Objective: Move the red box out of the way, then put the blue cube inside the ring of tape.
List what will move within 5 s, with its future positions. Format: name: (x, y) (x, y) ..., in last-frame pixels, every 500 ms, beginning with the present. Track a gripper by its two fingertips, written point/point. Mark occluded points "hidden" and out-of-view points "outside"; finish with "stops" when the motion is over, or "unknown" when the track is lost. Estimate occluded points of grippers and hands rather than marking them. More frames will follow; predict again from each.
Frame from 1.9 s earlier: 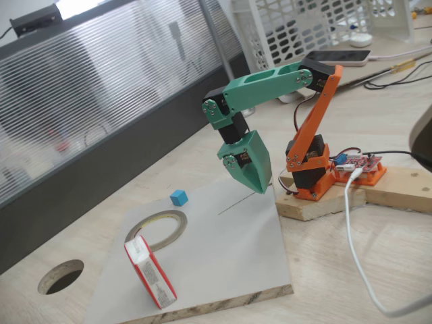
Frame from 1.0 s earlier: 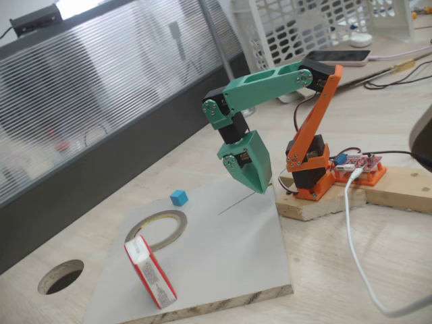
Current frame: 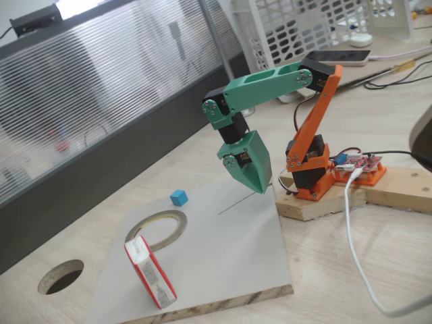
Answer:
green gripper: (262, 194)/(264, 194) (261, 196)/(263, 195) (235, 192)/(238, 192) (226, 206)/(229, 205) (210, 226)/(212, 226) (201, 241)/(204, 240) (192, 256)/(195, 255) (189, 267)/(192, 266) (193, 272)/(196, 271) (197, 276)/(200, 275) (197, 279)/(199, 278)

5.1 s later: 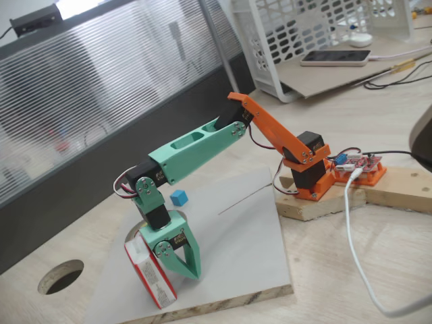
red and white box: (151, 272) (151, 272) (101, 320) stops
green gripper: (196, 279)/(199, 278) (196, 279)/(199, 278) (89, 304)/(92, 304) (88, 306)/(91, 305) (115, 298)/(118, 298) (176, 266)/(179, 265) (200, 252)/(203, 251) (189, 237)/(192, 236) (192, 198)/(194, 198) (192, 182)/(195, 182) (187, 189)/(189, 189)

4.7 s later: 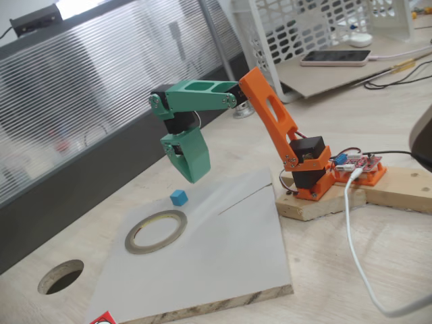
green gripper: (192, 183)/(194, 183) (183, 194)/(185, 194) (181, 194)/(183, 194) (177, 186)/(179, 186) (171, 177)/(173, 177) (174, 192)/(176, 192) (171, 191)/(173, 191) (163, 194)/(165, 194) (159, 200)/(161, 200) (161, 199)/(163, 199) (167, 200)/(169, 200)

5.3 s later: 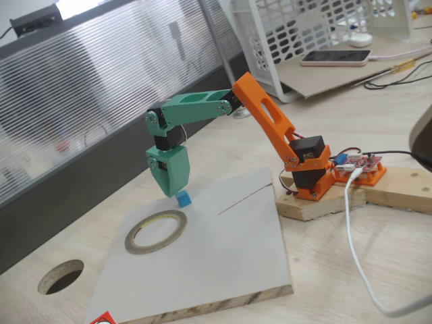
green gripper: (168, 198)/(170, 198) (163, 196)/(170, 198) (142, 183)/(170, 198) (153, 189)/(183, 198) (155, 190)/(185, 198) (156, 190)/(185, 198) (160, 197)/(189, 204) (160, 198)/(190, 206) (169, 203)/(189, 206) (170, 204)/(187, 205) (171, 204)/(185, 205)

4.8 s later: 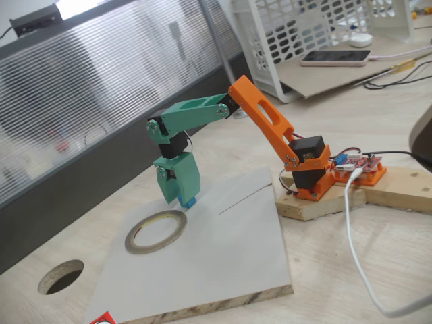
blue cube: (187, 199) (187, 199) (187, 199) (182, 192) (173, 186) (163, 199) (158, 207) (162, 213) (165, 221) (152, 217) (147, 216)
green gripper: (169, 204)/(185, 205) (173, 205)/(186, 205) (173, 205)/(186, 205) (168, 197)/(180, 198) (159, 191)/(171, 192) (150, 205)/(164, 205) (145, 215)/(160, 214) (150, 221)/(164, 220) (153, 229)/(167, 227) (139, 225)/(154, 224) (134, 224)/(149, 223)

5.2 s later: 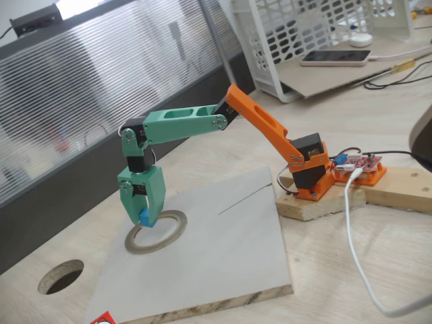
blue cube: (149, 217) (148, 217) (142, 226) stops
green gripper: (135, 225)/(151, 224) (134, 224)/(150, 223) (132, 225)/(162, 227) (131, 224)/(164, 227) (132, 218)/(165, 220) (147, 194)/(169, 194) (165, 177)/(174, 177) (188, 176)/(191, 176) (227, 178)/(230, 178) (259, 179)/(261, 178) (265, 178)/(267, 178)

